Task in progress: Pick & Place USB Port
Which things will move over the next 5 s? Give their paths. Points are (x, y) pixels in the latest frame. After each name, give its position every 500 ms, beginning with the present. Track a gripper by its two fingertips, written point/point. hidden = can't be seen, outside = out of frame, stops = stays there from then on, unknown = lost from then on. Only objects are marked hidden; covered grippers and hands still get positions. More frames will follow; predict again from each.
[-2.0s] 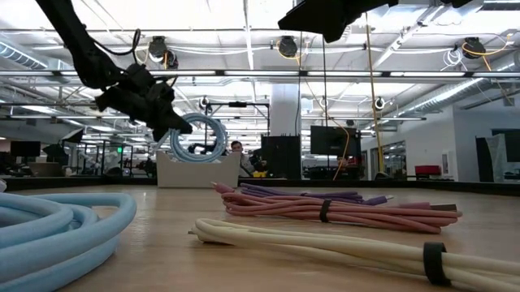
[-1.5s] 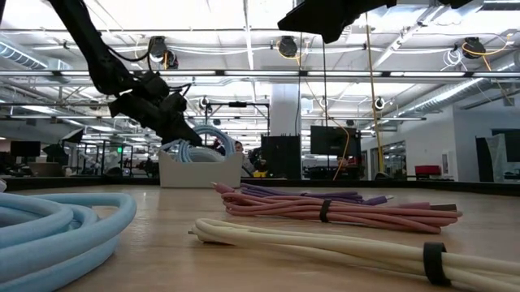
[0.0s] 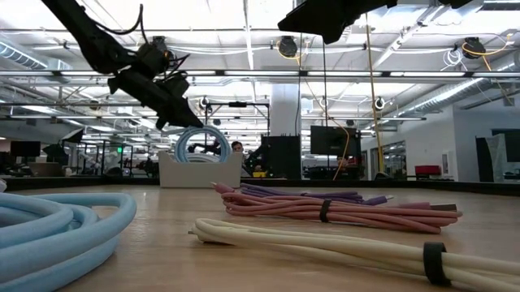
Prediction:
light blue coiled cable: (201, 150) (201, 151) (201, 153) (201, 154) (201, 154) (201, 156) (201, 158) (203, 159) stops
robot's left gripper: (201, 129)/(202, 128) (197, 134)/(198, 134) (204, 128)/(205, 127) (193, 139)/(195, 138) (197, 133)/(202, 129) (188, 134)/(192, 132) (162, 137)/(162, 137) (174, 151)/(174, 151) (175, 152)/(175, 152) (173, 154)/(173, 154) (179, 158)/(179, 158)

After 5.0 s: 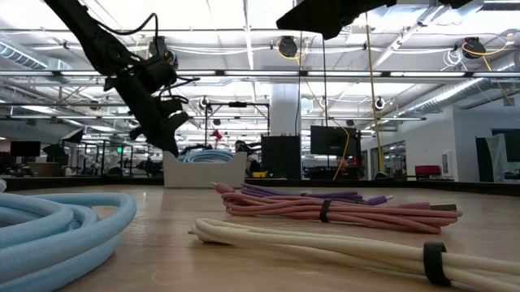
purple bundled cable: (309, 197) (309, 197) (309, 197) (305, 197) (298, 198) (295, 196) (293, 195) (291, 193) hidden hidden hidden
robot's left gripper: (179, 158)/(179, 158) (197, 121)/(197, 121) (207, 73)/(203, 69) (193, 71)/(190, 70) (187, 97)/(186, 98) (188, 97)/(187, 98) (186, 95)/(185, 96) (186, 95)/(185, 96) (186, 96)/(185, 96) (179, 115)/(178, 117) (183, 113)/(182, 115)
robot's right gripper: (277, 19)/(285, 14) (277, 24)/(286, 19) (280, 108)/(285, 110) (305, 176)/(309, 174) (297, 192)/(300, 193) (286, 157)/(292, 166) (275, 180)/(285, 188) (284, 208)/(288, 208) (320, 125)/(320, 125) outside outside

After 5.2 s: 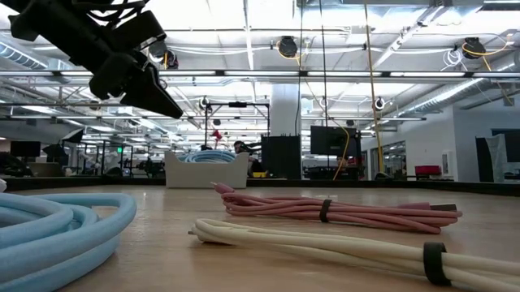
pink bundled cable: (336, 211) (336, 211) (336, 211) (335, 211) (335, 211) (335, 211) (335, 211) (337, 207) (366, 175) (475, 71) hidden
robot's right gripper: outside outside (384, 0)/(393, 16) (330, 143)/(337, 149) (319, 110)/(325, 138) (324, 193)/(329, 209) (324, 188)/(328, 208) (328, 226)/(329, 227) (361, 170)/(361, 170) (513, 30)/(513, 30) outside

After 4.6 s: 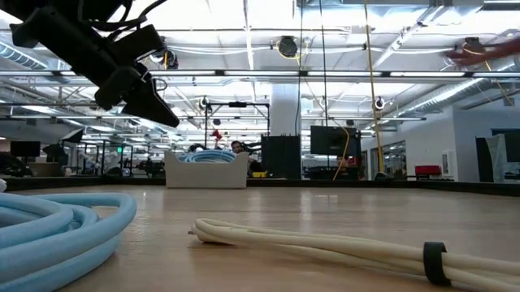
robot's left gripper: (179, 121)/(179, 123) (181, 120)/(180, 122) (181, 120)/(180, 122) (183, 118)/(182, 119) (193, 23)/(182, 15) (104, 63)/(87, 52) (100, 60)/(85, 34) (76, 116)/(13, 73) (173, 119)/(123, 109) (133, 144)/(61, 128) (118, 159)/(13, 143)
robot's right gripper: outside outside outside outside outside (329, 86)/(336, 83) (323, 100)/(329, 98) (328, 96)/(333, 94) (329, 99)/(334, 97) (334, 111)/(340, 109) (334, 112)/(340, 109)

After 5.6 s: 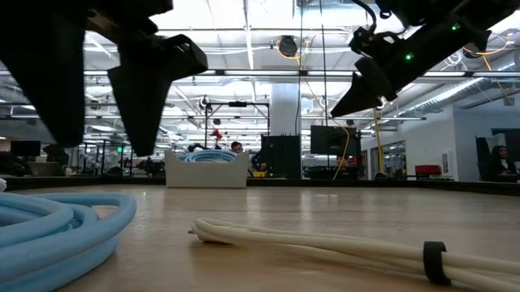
light blue coiled cable: (47, 237) (48, 237) (71, 236) (74, 235) (74, 235) (74, 235) (76, 238) (116, 165) (156, 92) (233, 7) (250, 3)
robot's left gripper: (139, 152)/(68, 143) (35, 219)/outside (91, 174)/outside (142, 131)/(57, 132) (131, 155)/(45, 164) (137, 161)/(47, 170) (117, 215)/(7, 240) (98, 217)/(89, 219) (164, 70)/(164, 70) (209, 5)/(210, 5) (222, 13)/(224, 13)
robot's right gripper: (331, 111)/(336, 111) (339, 118)/(343, 119) (345, 127)/(350, 128) (344, 127)/(350, 128) (345, 127)/(350, 129) (345, 128)/(351, 129) (346, 129)/(352, 130) (346, 129)/(352, 130) (341, 120)/(346, 123) (315, 38)/(316, 52) (294, 15)/(298, 29)

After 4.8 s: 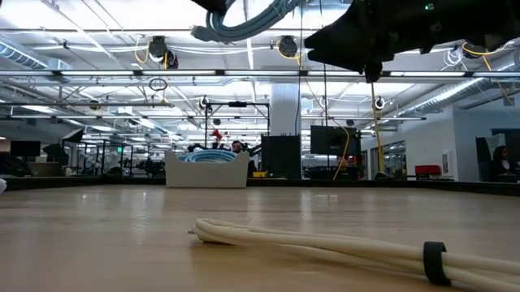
light blue coiled cable: (250, 3) (250, 3) (250, 3) (249, 2) (243, 1) (266, 1) (294, 7) (277, 10) (270, 26) (268, 28) (266, 34)
robot's left gripper: (219, 14)/(220, 14) (220, 17)/(221, 17) (219, 15)/(220, 15) (233, 8)/(234, 8) outside outside (142, 6)/(151, 0) (228, 4)/outside (230, 33)/outside outside (249, 6)/outside
robot's right gripper: (303, 38)/(307, 51) (300, 12)/(306, 23) outside outside outside outside outside outside outside outside outside

